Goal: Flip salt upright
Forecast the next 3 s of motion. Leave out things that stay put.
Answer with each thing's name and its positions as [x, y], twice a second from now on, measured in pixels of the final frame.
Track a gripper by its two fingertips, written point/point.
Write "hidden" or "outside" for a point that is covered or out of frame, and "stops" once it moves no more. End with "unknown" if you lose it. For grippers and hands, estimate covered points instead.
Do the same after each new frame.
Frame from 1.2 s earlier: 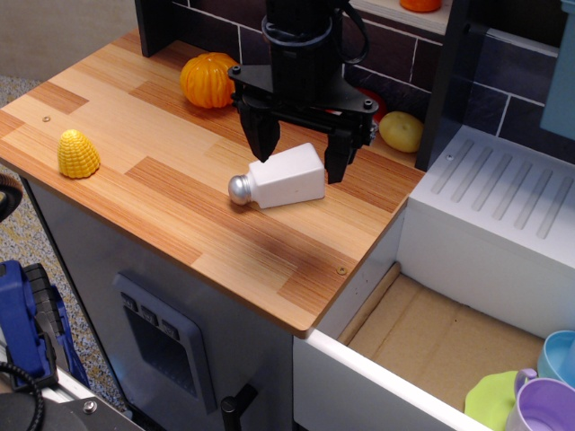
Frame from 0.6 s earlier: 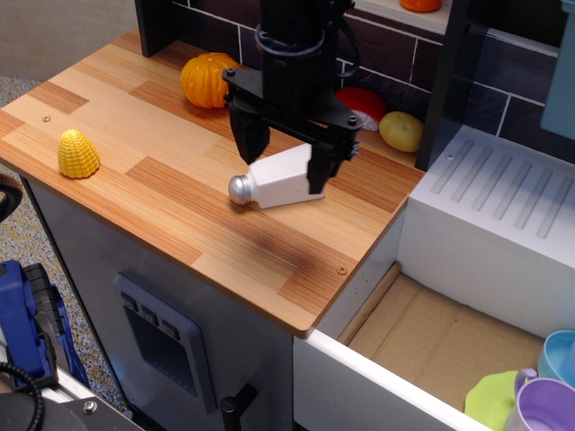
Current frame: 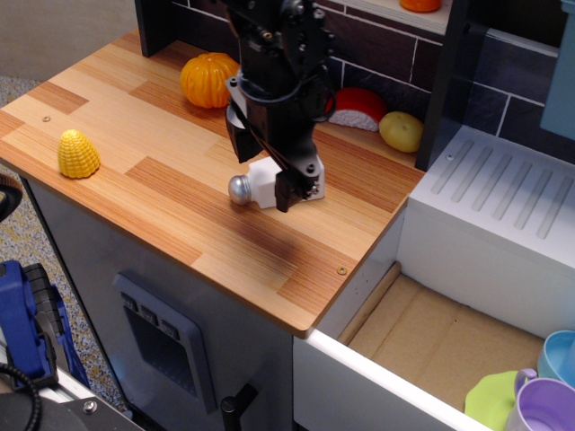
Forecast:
white salt shaker with silver cap: [282, 178] [281, 174] [273, 157] [271, 133] [262, 160] [251, 186] [239, 190]
black robot gripper: [243, 162]/[283, 211] [233, 163]/[270, 203] [226, 155]/[263, 183] [224, 140]/[266, 150] [226, 171]/[275, 159] [222, 198]/[271, 176] [213, 203]/[261, 179]

